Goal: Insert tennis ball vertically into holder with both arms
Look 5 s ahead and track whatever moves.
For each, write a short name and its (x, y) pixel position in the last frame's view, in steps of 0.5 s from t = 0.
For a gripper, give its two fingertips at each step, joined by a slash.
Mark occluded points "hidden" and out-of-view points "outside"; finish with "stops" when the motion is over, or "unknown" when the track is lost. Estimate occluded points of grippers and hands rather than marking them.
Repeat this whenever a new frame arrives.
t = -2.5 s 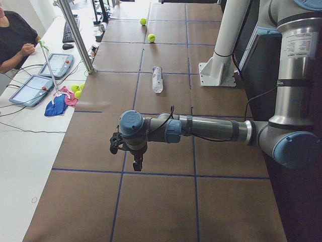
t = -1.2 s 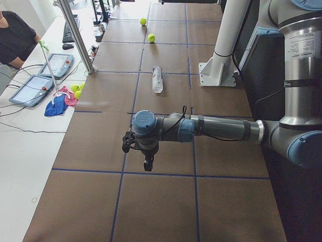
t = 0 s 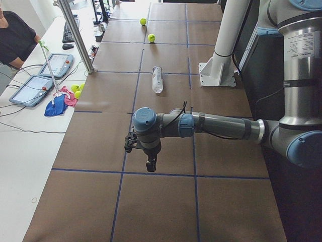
robot's left gripper: (154, 169)/(157, 152) (153, 168)/(156, 151) (151, 168)/(155, 151) (149, 164)/(153, 147) (140, 142)/(149, 128) (139, 110)/(150, 102) (145, 85)/(157, 80) (151, 73)/(162, 71) (152, 68)/(163, 68) (151, 66)/(163, 68) (155, 68)/(166, 70)

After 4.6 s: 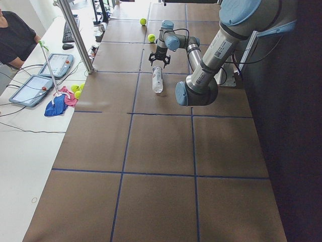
clear tennis ball can: (157, 80) (157, 80) (157, 80) (157, 80) (157, 80) (157, 80) (157, 79) (155, 75) (152, 61) (152, 55) (154, 56)
robot's left gripper: (152, 66)/(163, 68) (155, 68)/(166, 70) (155, 68)/(165, 70) (153, 70)/(164, 72) (153, 71)/(163, 74) (152, 73)/(163, 75) (152, 74)/(162, 76) (150, 70)/(159, 72) (146, 53)/(154, 54) (143, 40)/(152, 38) (146, 43)/(154, 40)
robot's right gripper: (165, 6)/(164, 2) (166, 6)/(164, 2) (166, 6)/(164, 2) (166, 6)/(164, 2) (166, 6)/(164, 2) (166, 6)/(164, 2) (166, 6)/(164, 2) (166, 6)/(164, 2) (166, 6)/(164, 3) (165, 6)/(163, 3) (159, 12)/(158, 8)

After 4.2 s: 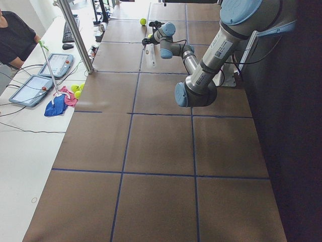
clear tennis ball can: (150, 54) (153, 56) (155, 57) (157, 58) (157, 59) stops
yellow tennis ball: (151, 38) (151, 38) (151, 38) (151, 38) (151, 38) (151, 38) (151, 38) (151, 38) (151, 38) (150, 35) (149, 31)
robot's left gripper: (144, 45)/(152, 45) (144, 40)/(152, 37) (148, 46)/(156, 44) (151, 51)/(159, 48) (152, 51)/(160, 48) (152, 53)/(160, 50) stops
robot's right gripper: (166, 6)/(164, 3) (164, 7)/(162, 4) (157, 15)/(156, 12) (155, 23)/(155, 18) (154, 27)/(153, 22) (154, 32)/(153, 27) (153, 37)/(151, 31) (152, 40)/(150, 33) (152, 42)/(150, 36) (151, 39)/(149, 36) (148, 33)/(149, 31)

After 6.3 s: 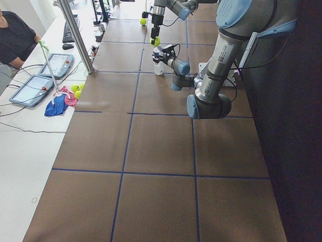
yellow tennis ball: (155, 41) (157, 53) (159, 66) (160, 70) stops
robot's right gripper: (152, 45)/(154, 43) (154, 47)/(156, 45) (154, 46)/(157, 44) (150, 39)/(153, 37) (145, 29)/(145, 24) (140, 20)/(140, 15) (142, 21)/(141, 16) (144, 23)/(142, 18) (144, 25)/(143, 20) (142, 24)/(141, 20) (144, 19)/(143, 16)

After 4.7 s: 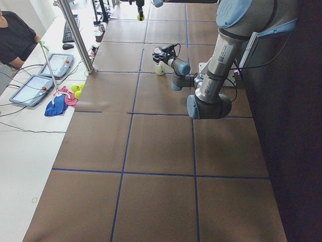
yellow tennis ball: (141, 17) (149, 24) (155, 31) (157, 37) (158, 43) (159, 50) (159, 57) (160, 62) stops
robot's left gripper: (153, 55)/(162, 50) (153, 55)/(162, 50) (153, 55)/(162, 50) (153, 55)/(162, 50) (154, 55)/(162, 50) (154, 55)/(163, 50) (154, 52)/(163, 48) (154, 42)/(164, 37) (142, 45)/(152, 40) (120, 56)/(130, 49) (112, 77)/(121, 68)
robot's right gripper: (141, 21)/(140, 17) (147, 22)/(148, 20) (155, 36)/(157, 34) (157, 44)/(159, 43) (156, 45)/(158, 43) (156, 44)/(158, 42) (151, 39)/(154, 37) (144, 28)/(146, 25) (140, 25)/(143, 21) (139, 22)/(141, 18) (138, 22)/(141, 18)

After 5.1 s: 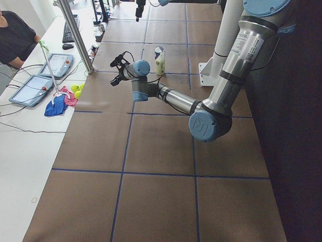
robot's left gripper: (112, 81)/(121, 72) (108, 108)/(115, 97) (109, 132)/(115, 119) (115, 150)/(120, 133) (135, 158)/(137, 140) (145, 156)/(147, 139) (148, 158)/(150, 141) (145, 161)/(147, 144) (146, 160)/(148, 143) (146, 163)/(148, 145) (145, 164)/(147, 147)
robot's right gripper: (138, 22)/(140, 18) (136, 17)/(137, 13) (137, 6)/(137, 3) (146, 3)/outside (150, 2)/outside (157, 4)/(157, 0) outside outside outside stops

